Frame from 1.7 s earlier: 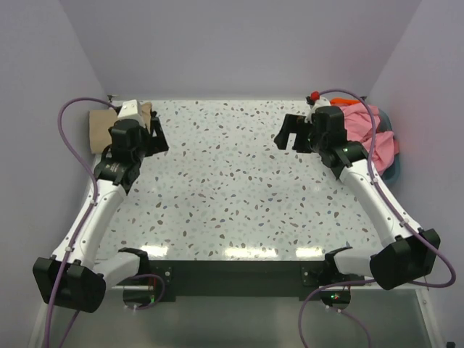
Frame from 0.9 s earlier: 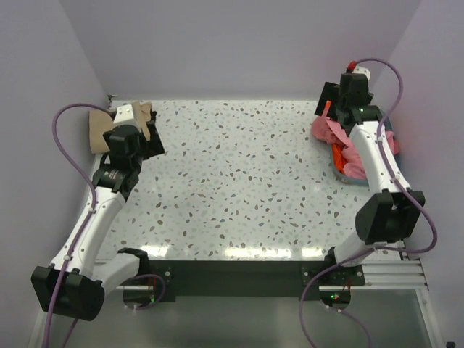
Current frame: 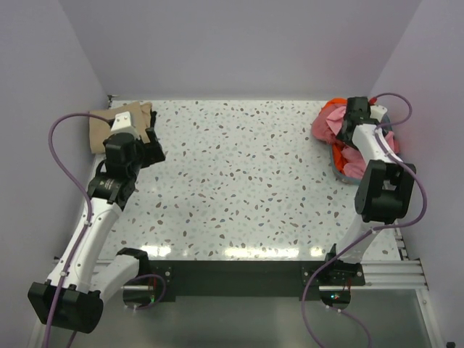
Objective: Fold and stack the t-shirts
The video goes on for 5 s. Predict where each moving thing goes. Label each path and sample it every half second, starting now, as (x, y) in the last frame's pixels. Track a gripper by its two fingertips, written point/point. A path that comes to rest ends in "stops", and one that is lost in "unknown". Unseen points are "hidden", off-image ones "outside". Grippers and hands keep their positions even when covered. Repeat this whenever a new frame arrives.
pink t-shirt: (362, 141) (366, 141) (369, 141) (336, 121) (267, 123) (232, 156) (232, 156) (232, 156) (233, 153) (234, 153) (227, 167)
robot's left gripper: (133, 153)/(160, 146) (134, 155)/(161, 148) (141, 154)/(167, 148) (145, 144)/(171, 139) (144, 142)/(170, 138) (166, 151)/(190, 150) (183, 171)/(202, 170) (197, 174)/(203, 174) (199, 165)/(199, 165) (179, 127)/(179, 127) (157, 158)/(179, 155)
robot's right gripper: (349, 142)/(369, 153) (356, 155)/(357, 156) (390, 128)/(390, 129) (361, 77)/(362, 77) (275, 66)/(289, 65) (260, 152)/(283, 148) (248, 162)/(267, 160) (253, 156)/(270, 156) (265, 155)/(265, 155) (272, 146)/(272, 146) (276, 200)/(292, 195)

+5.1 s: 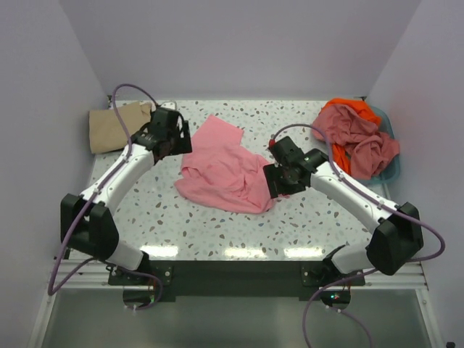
pink t-shirt: (225, 171) (225, 171) (225, 171) (225, 171) (225, 171) (225, 171) (225, 171) (223, 167) (220, 163) (218, 166) (218, 166)
robot's left gripper: (167, 150)/(188, 148) (210, 160)/(228, 163) (207, 162)/(221, 165) (211, 166)/(216, 167) (211, 166)/(214, 167) (210, 166)/(213, 167) (209, 162)/(209, 162) (197, 151)/(197, 151) (150, 134)/(150, 134) (140, 148)/(140, 148) (142, 148)/(142, 148)
robot's right gripper: (273, 196)/(289, 192) (257, 180)/(271, 180) (255, 181)/(269, 181) (255, 181)/(269, 181) (255, 183)/(269, 183) (254, 184)/(268, 185) (255, 184)/(269, 185) (265, 189)/(265, 189) (271, 181)/(272, 181) (279, 189)/(291, 189) (272, 176)/(284, 178)

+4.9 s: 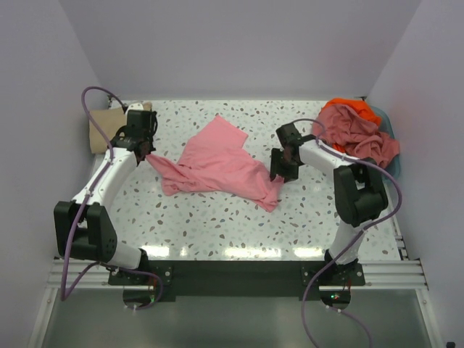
pink t-shirt: (218, 166) (218, 166) (218, 166) (218, 166) (218, 166) (219, 166) (219, 143) (219, 112) (222, 109) (224, 145) (223, 181)
robot's left gripper: (142, 148)/(142, 148) (143, 148)/(143, 148) (145, 148)/(145, 148) (146, 148)/(146, 148) (147, 149)/(147, 149) (148, 148)/(148, 148) (140, 104)/(140, 104) (117, 54)/(117, 54) (58, 12)/(58, 12) (87, 7)/(87, 7) (168, 68)/(189, 67)
robot's right gripper: (272, 179)/(283, 181) (275, 170)/(286, 172) (274, 172)/(284, 174) (276, 177)/(285, 179) (275, 174)/(283, 175) (281, 175)/(281, 175) (304, 124)/(304, 124) (333, 78)/(333, 78) (388, 70)/(388, 70) (389, 73)/(389, 73) (311, 112)/(319, 113)

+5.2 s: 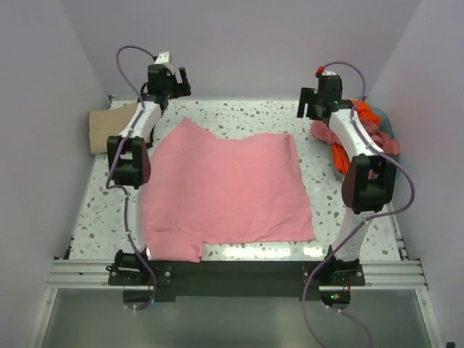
pink t-shirt: (223, 190) (223, 190) (223, 190) (223, 190) (228, 183) (232, 169) (234, 162) stops
robot's left gripper: (169, 88)/(190, 85) (179, 110)/(202, 109) (169, 152)/(192, 150) (172, 164)/(194, 161) (177, 157)/(198, 155) (187, 137)/(207, 135) (194, 123)/(214, 122) (171, 122)/(195, 120) (150, 189)/(174, 180) (154, 211)/(176, 200) (162, 218)/(175, 212)
robot's right gripper: (301, 112)/(321, 114) (269, 139)/(289, 138) (261, 167)/(280, 166) (264, 175)/(283, 174) (272, 167)/(291, 168) (276, 156)/(294, 158) (278, 147)/(297, 149) (266, 137)/(285, 138) (228, 171)/(246, 166) (233, 178)/(252, 174) (233, 177)/(252, 173)

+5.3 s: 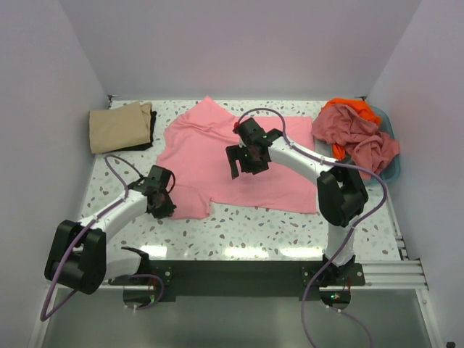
robot's left gripper: (169, 215)/(171, 214) (177, 184)/(179, 183) (172, 187)/(182, 183) (174, 198)/(182, 195) (183, 185)/(191, 183) (184, 177)/(191, 175) (176, 185)/(181, 184) (176, 186)/(181, 184) (175, 190)/(181, 189) (179, 188)/(179, 188) (174, 184)/(174, 184)
robot's right gripper: (233, 177)/(252, 173) (236, 177)/(255, 173) (239, 173)/(259, 169) (240, 173)/(259, 170) (241, 173)/(261, 170) (241, 173)/(261, 170) (241, 173)/(261, 170) (242, 174)/(262, 171) (244, 174)/(263, 171) (244, 174)/(264, 171) (260, 173)/(280, 173)

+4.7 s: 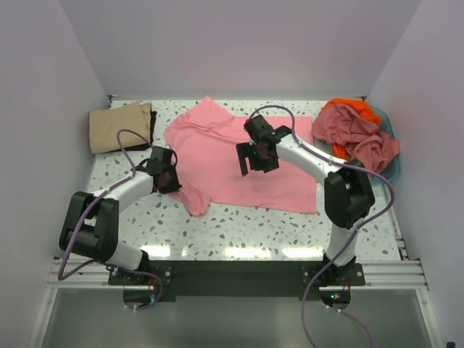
robot's left gripper: (177, 189)/(178, 189) (173, 186)/(173, 186) (172, 191)/(172, 191) (170, 193)/(171, 193) (169, 195)/(170, 195) (169, 196)/(169, 196) (170, 196)/(170, 196) (175, 196)/(175, 196) (178, 196)/(178, 196) (184, 173)/(184, 173) (184, 148)/(185, 148)
robot's right gripper: (244, 174)/(264, 171) (274, 178)/(295, 179) (300, 199)/(321, 206) (303, 204)/(318, 211) (306, 209)/(319, 215) (313, 212)/(318, 215) (314, 212)/(315, 212) (316, 209)/(316, 209) (320, 209)/(320, 209) (316, 185)/(316, 185) (310, 166)/(310, 166)

